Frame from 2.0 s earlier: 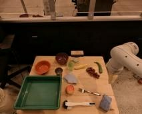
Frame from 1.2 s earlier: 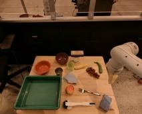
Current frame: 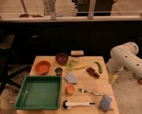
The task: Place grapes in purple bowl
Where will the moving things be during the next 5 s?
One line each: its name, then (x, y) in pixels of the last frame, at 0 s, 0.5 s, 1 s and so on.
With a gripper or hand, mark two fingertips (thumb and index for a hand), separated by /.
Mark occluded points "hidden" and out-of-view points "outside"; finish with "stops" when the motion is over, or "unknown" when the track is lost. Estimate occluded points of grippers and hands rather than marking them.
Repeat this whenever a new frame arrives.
robot's right gripper: (111, 83)/(107, 67) (111, 83)/(107, 67) (111, 83)/(107, 67) (111, 83)/(107, 67) (109, 82)/(107, 66) (99, 80)/(102, 66) (98, 80)/(101, 66) (94, 79)/(98, 65) (89, 76)/(95, 64) (87, 74)/(95, 64) (87, 74)/(95, 64)

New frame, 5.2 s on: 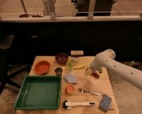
bunch of red grapes: (93, 73) (93, 73) (93, 73) (93, 73) (93, 73) (93, 73) (92, 73) (91, 72) (90, 68) (88, 64) (89, 59)
human hand: outside (0, 101)/(7, 100) (3, 105)/(13, 104) (4, 108)/(15, 107) (4, 108)/(14, 107) (3, 108)/(13, 107) (2, 106)/(12, 106) (1, 103)/(8, 102) (0, 101)/(4, 99) outside (0, 83)/(3, 81)
robot's right gripper: (86, 74)/(95, 64) (83, 73)/(91, 64) (84, 71)/(92, 63) (88, 72)/(96, 64) (88, 73)/(96, 66) (87, 73)/(93, 67) (90, 71)/(92, 69) (90, 69)/(91, 68) (89, 65)/(90, 65) (89, 61)/(90, 61) (90, 57)/(91, 57)

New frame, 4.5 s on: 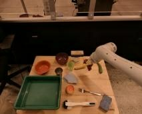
bunch of red grapes: (88, 64) (89, 59) (90, 56) (90, 54) (90, 52) (90, 51) (88, 51) (87, 52) (83, 54) (77, 55) (72, 56)
human hand: outside (0, 83)/(3, 81) outside outside outside outside (0, 109)/(9, 108) (0, 108)/(7, 107) outside outside outside
robot's right gripper: (89, 61)/(90, 61) (90, 57)/(91, 57) (90, 51)/(91, 50) (90, 48)/(91, 47) (91, 48)/(91, 47) (91, 48)/(92, 48) (90, 48)/(91, 47) (89, 49)/(90, 49) (84, 50)/(85, 50) (79, 52)/(79, 52) (72, 53)/(73, 52)

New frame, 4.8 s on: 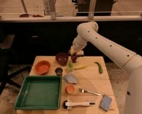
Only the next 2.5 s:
bunch of red grapes: (73, 56) (69, 56) (65, 57) (61, 57) (59, 55) (57, 53)
human hand: outside outside outside (0, 71)/(8, 72) (4, 69)/(12, 69) (10, 67)/(18, 68)
robot's right gripper: (75, 53)/(75, 52) (70, 53)/(70, 53) (66, 54)/(67, 54) (62, 54)/(62, 53) (58, 52)/(59, 52) (58, 50)/(58, 49)

